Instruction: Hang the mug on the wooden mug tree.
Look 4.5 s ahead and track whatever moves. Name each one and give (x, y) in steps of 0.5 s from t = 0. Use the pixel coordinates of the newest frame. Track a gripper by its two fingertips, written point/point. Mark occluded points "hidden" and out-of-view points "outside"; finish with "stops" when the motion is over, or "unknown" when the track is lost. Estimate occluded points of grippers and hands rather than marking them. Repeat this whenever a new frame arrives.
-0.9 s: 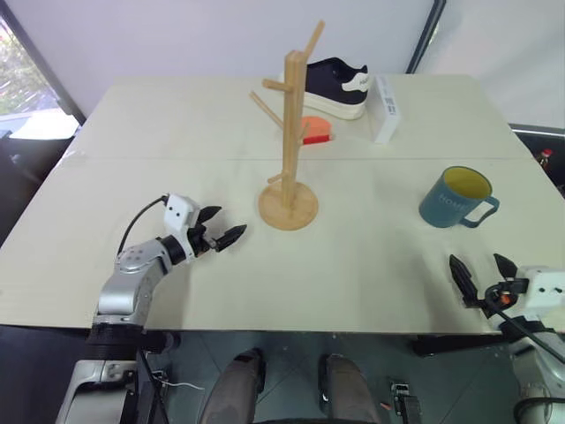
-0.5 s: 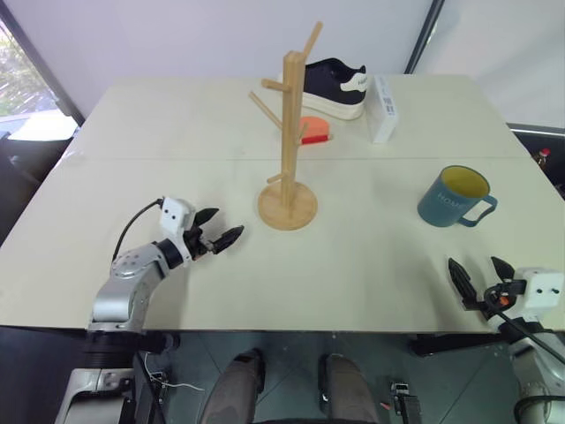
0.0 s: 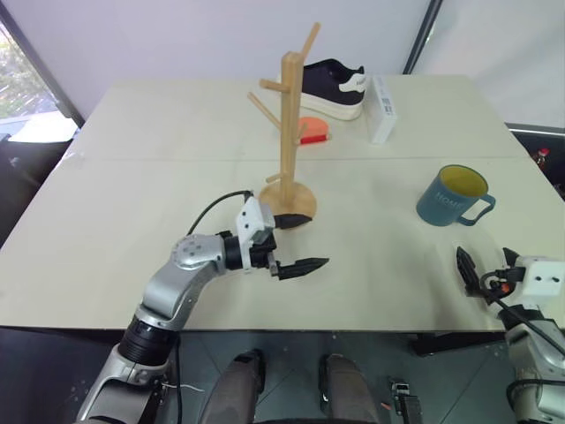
teal mug with yellow interior: (456, 196) (452, 194) (448, 191) (435, 187) (389, 179) (343, 179) (319, 179) (292, 168) (286, 173) (290, 171)
wooden mug tree: (288, 139) (288, 139) (288, 139) (287, 138) (282, 137) (278, 136) (271, 136) stops
left gripper: (312, 219)/(329, 260) (316, 219)/(334, 260) (321, 218)/(338, 261) (313, 213)/(332, 254) (265, 184)/(287, 219) (229, 160)/(253, 191) (212, 184)/(236, 215) (207, 185)/(231, 214) (208, 181)/(232, 211) (183, 175)/(213, 196)
right gripper: (459, 246)/(503, 247) (458, 231)/(491, 230) (458, 215)/(479, 213) (447, 199)/(461, 195) (405, 171)/(413, 165) (359, 155)/(363, 147) (335, 154)/(338, 146) (306, 140)/(311, 133) (296, 155)/(305, 135) (347, 155)/(369, 131)

